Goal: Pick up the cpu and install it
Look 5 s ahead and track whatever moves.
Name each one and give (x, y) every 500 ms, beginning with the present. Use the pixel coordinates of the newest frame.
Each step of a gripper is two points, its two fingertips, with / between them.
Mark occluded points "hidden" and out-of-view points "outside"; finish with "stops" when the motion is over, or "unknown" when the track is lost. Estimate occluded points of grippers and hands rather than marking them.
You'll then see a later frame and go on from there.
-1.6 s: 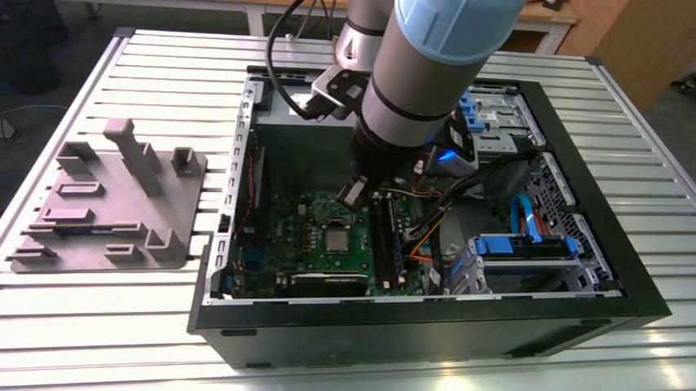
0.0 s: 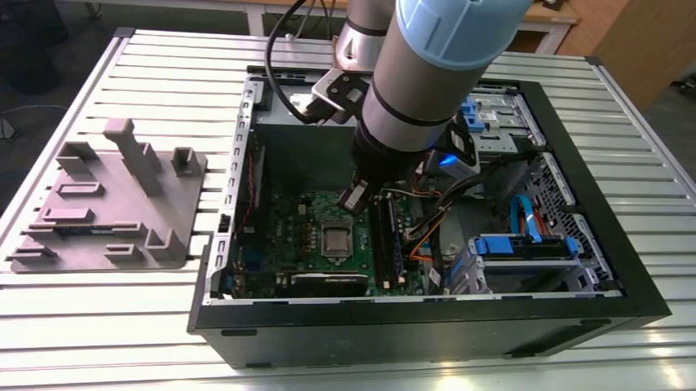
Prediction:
black robot gripper: (353, 211)/(390, 178) (353, 211)/(390, 178) (353, 211)/(390, 178) (353, 213)/(391, 180) (353, 215)/(391, 182) (348, 217)/(386, 184) (343, 219)/(380, 186) (337, 221)/(374, 188) (332, 223)/(369, 190) stops

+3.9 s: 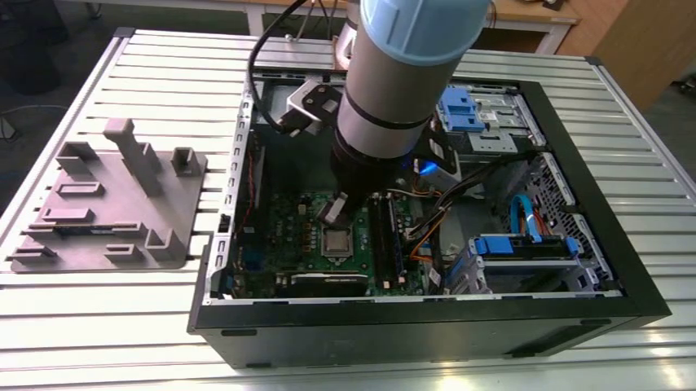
black robot gripper: (333, 223)/(370, 190) (331, 224)/(368, 191) (330, 225)/(367, 192) (328, 226)/(365, 193) (333, 225)/(370, 193) (340, 225)/(377, 192) (345, 225)/(382, 192) (347, 224)/(384, 191) (347, 222)/(385, 189) stops

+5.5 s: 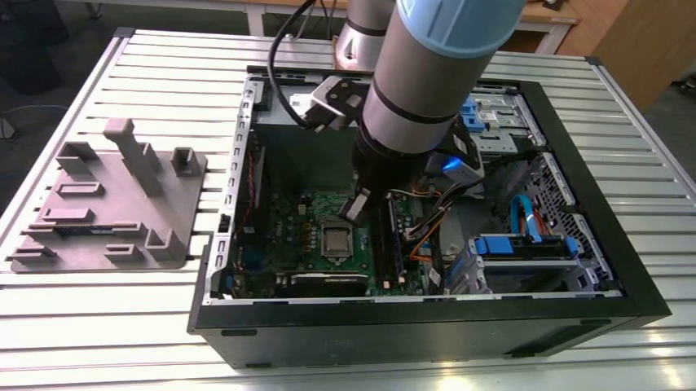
black robot gripper: (355, 220)/(391, 188) (357, 217)/(394, 184) (360, 214)/(396, 181) (363, 209)/(399, 176) (368, 202)/(404, 170) (368, 200)/(404, 167) (367, 198)/(403, 166) stops

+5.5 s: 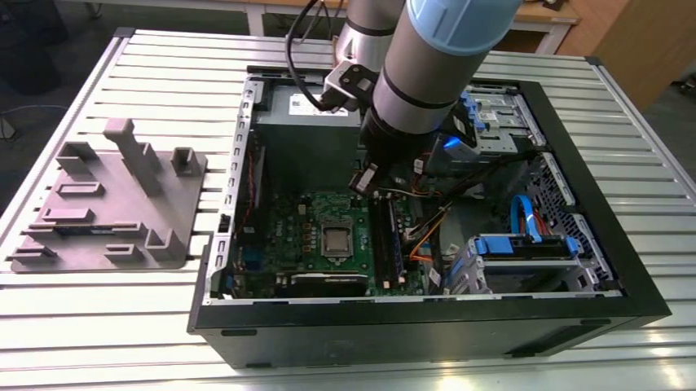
black robot gripper: (362, 193)/(398, 161) (362, 196)/(398, 163) (363, 198)/(399, 166) (363, 201)/(399, 168) (363, 202)/(398, 170) (361, 203)/(397, 171) (362, 207)/(396, 174) (363, 211)/(394, 177) (364, 213)/(393, 178) stops

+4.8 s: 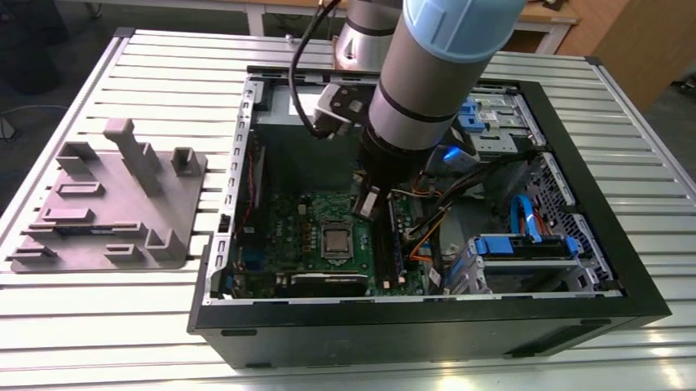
black robot gripper: (365, 217)/(391, 180) (365, 221)/(390, 183) (366, 225)/(389, 187) (367, 228)/(387, 190) (367, 231)/(387, 192) (367, 233)/(386, 194) (367, 235)/(385, 195) (367, 237)/(385, 197) (367, 237)/(385, 197) (369, 240)/(383, 198) (371, 242)/(381, 199)

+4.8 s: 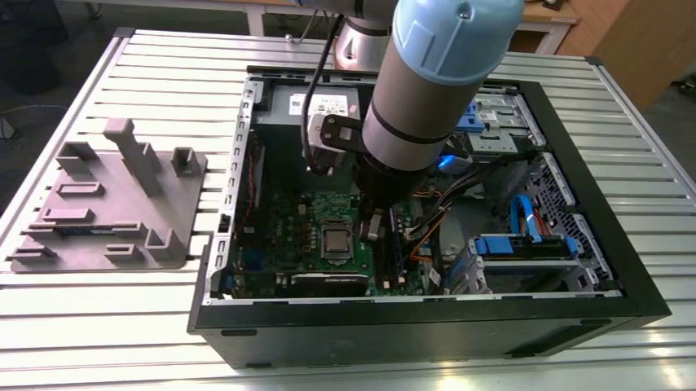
black robot gripper: (371, 241)/(382, 199) (371, 244)/(380, 201) (372, 246)/(379, 202) (375, 248)/(378, 205) (375, 251)/(377, 208) (375, 255)/(376, 211) (375, 257)/(376, 213) (375, 259)/(376, 215) (375, 261)/(376, 218) stops

